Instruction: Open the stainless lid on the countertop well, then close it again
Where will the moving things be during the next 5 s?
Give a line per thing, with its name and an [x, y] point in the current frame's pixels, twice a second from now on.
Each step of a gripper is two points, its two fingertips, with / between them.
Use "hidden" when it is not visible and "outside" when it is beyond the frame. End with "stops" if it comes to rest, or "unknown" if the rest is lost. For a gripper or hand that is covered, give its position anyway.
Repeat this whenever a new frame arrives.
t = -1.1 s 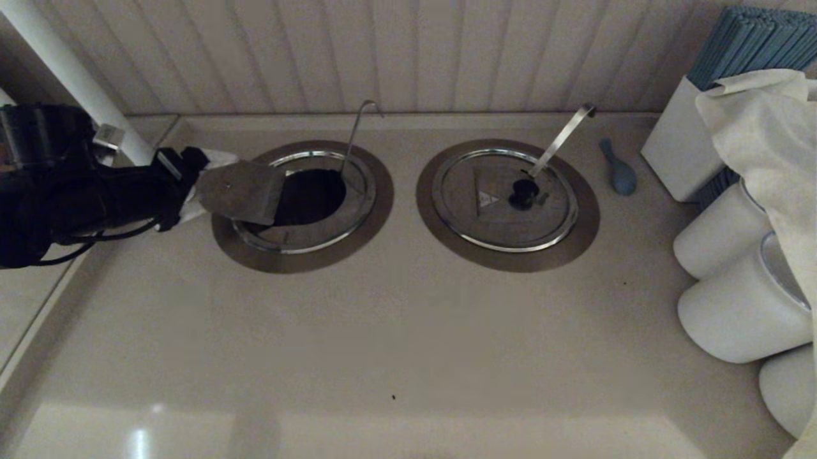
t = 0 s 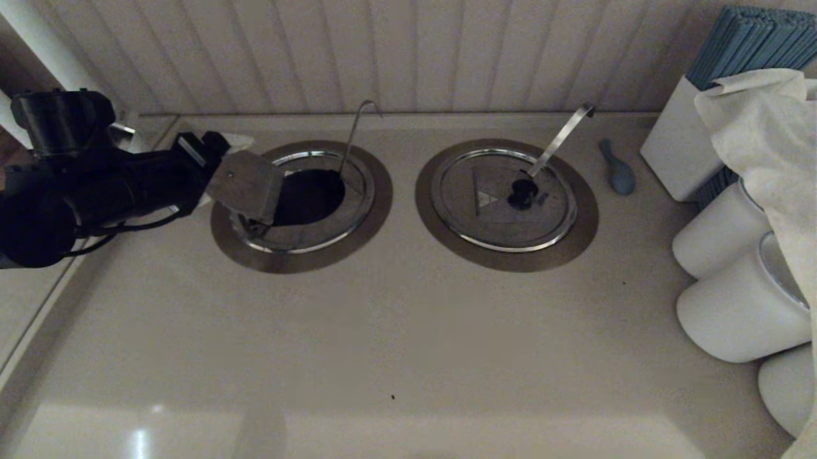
hinged stainless lid with black knob: [245, 186] [248, 181] [255, 180] [266, 185] [277, 187] [308, 196] [314, 199] stops
robot's left gripper: [234, 190]/[261, 144] [241, 180]/[269, 134] [252, 180]/[281, 135] [266, 184]/[297, 141] [276, 186]/[308, 142] [282, 188]/[316, 147] [277, 184]/[312, 144] [230, 163]/[260, 148] [22, 203]/[25, 203] outside outside

